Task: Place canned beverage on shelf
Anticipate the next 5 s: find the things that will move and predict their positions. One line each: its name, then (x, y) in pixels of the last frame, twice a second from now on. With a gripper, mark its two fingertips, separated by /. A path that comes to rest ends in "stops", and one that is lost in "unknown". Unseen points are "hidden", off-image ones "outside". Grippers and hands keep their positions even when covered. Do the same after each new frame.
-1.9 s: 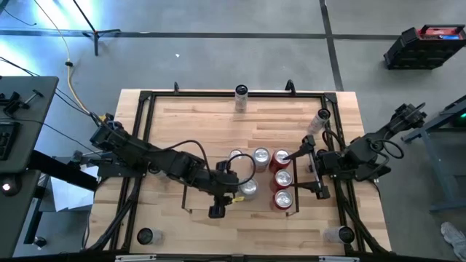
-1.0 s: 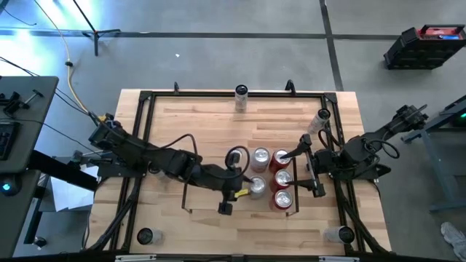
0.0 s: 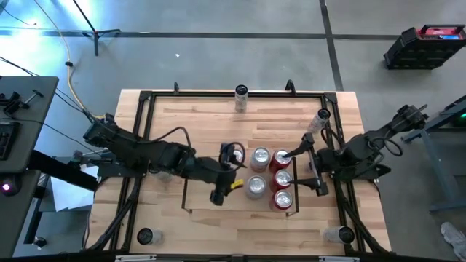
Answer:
robot's left gripper: (246, 169)/(243, 186) (246, 174)/(243, 191) (238, 172)/(236, 188) (231, 175)/(230, 191) (230, 177)/(228, 194) (230, 177)/(228, 194) (229, 179)/(227, 196) (226, 175)/(225, 193) (226, 175)/(225, 193) (223, 179)/(220, 197) (222, 180)/(220, 198)
robot's right gripper: (288, 182)/(282, 158) (275, 199)/(267, 175) (262, 205)/(257, 182) (256, 195)/(252, 173) (262, 188)/(258, 167) (255, 186)/(252, 164) (259, 184)/(255, 163) (260, 179)/(257, 158) stops

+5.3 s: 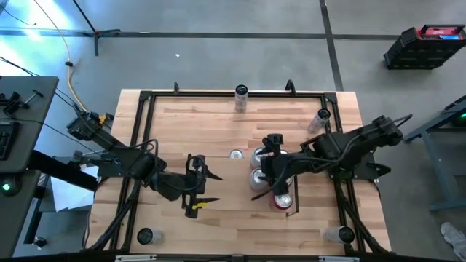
robot's left gripper: (222, 180)/(220, 198) (221, 181)/(219, 199) (225, 137)/(228, 152) (234, 124)/(236, 137) (238, 123)/(239, 136) (239, 121)/(239, 134) (239, 124)/(238, 136) (238, 132)/(236, 138) (237, 134)/(229, 146) (234, 135)/(226, 149) (235, 142)/(227, 155)
robot's right gripper: (258, 175)/(256, 155) (257, 174)/(255, 152) (267, 176)/(267, 153) (286, 184)/(289, 161) (298, 193)/(302, 170) (301, 198)/(304, 174) (300, 195)/(305, 172) (300, 196)/(305, 172) (297, 191)/(302, 168) (291, 183)/(299, 161) (291, 182)/(299, 161)

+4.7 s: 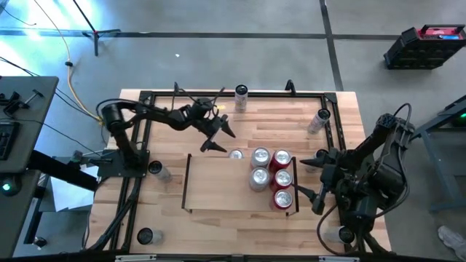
silver beverage can: (236, 160) (236, 160) (237, 161) (237, 162) (237, 163) (236, 163) (238, 160) (242, 153) (246, 148) (247, 149) (248, 144)
robot's left gripper: (235, 138)/(226, 151) (236, 140)/(230, 153) (234, 146)/(223, 158) (236, 155)/(224, 167) (240, 159)/(229, 171) (242, 164)/(232, 176) (244, 161)/(235, 174) (245, 147)/(239, 162) (247, 144)/(241, 159) (254, 147)/(249, 162) (256, 143)/(253, 156)

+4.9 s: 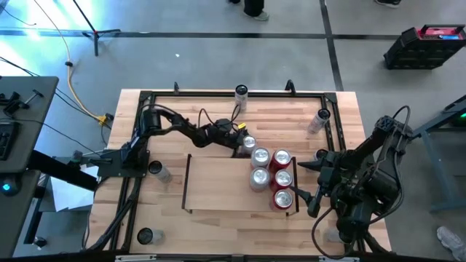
silver beverage can: (248, 146) (248, 134) (243, 117) (230, 106) (215, 135) (217, 170) (223, 181) (231, 184) (233, 189) stops
robot's left gripper: (256, 143)/(253, 157) (253, 129)/(253, 141) (247, 111)/(249, 124) (235, 101)/(240, 115) (225, 131)/(226, 146) (224, 167)/(226, 184) (231, 172)/(235, 189) (238, 174)/(242, 190) (240, 179)/(243, 197) (242, 183)/(244, 201) (241, 183)/(244, 201)
robot's right gripper: (288, 185)/(297, 164) (288, 185)/(297, 164) (288, 185)/(296, 165) (288, 185)/(296, 164) (287, 181)/(296, 159) (277, 203)/(283, 178) (266, 216)/(271, 191) (263, 219)/(267, 194) (260, 221)/(263, 196) (246, 220)/(249, 196) (245, 220)/(247, 196)

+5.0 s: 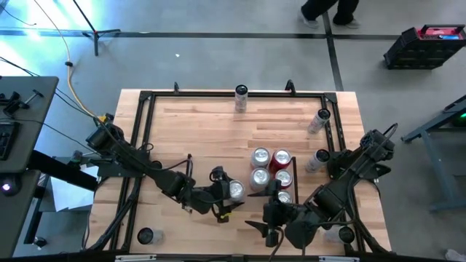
robot's left gripper: (241, 183)/(244, 201) (237, 181)/(239, 202) (229, 187)/(230, 209) (229, 192)/(228, 214) (228, 199)/(225, 221) (230, 183)/(228, 204) (230, 193)/(226, 215) (227, 181)/(226, 203) (229, 191)/(225, 213) (224, 189)/(221, 211) (228, 191)/(224, 213)
robot's right gripper: (245, 220)/(247, 196) (246, 220)/(247, 196) (246, 220)/(248, 196) (244, 212)/(247, 189) (242, 205)/(245, 183) (247, 204)/(250, 183) (248, 201)/(251, 180) (248, 207)/(250, 185) (243, 203)/(245, 181) (247, 200)/(250, 179) (243, 200)/(245, 178)

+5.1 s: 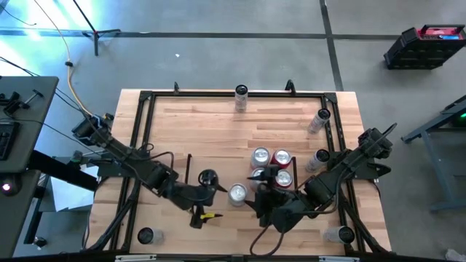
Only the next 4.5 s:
robot's right gripper: (244, 198)/(247, 177) (257, 194)/(259, 172) (262, 178)/(265, 157) (259, 171)/(262, 151) (258, 173)/(262, 151) (261, 193)/(263, 169) (247, 210)/(247, 187) (247, 202)/(247, 180) stops

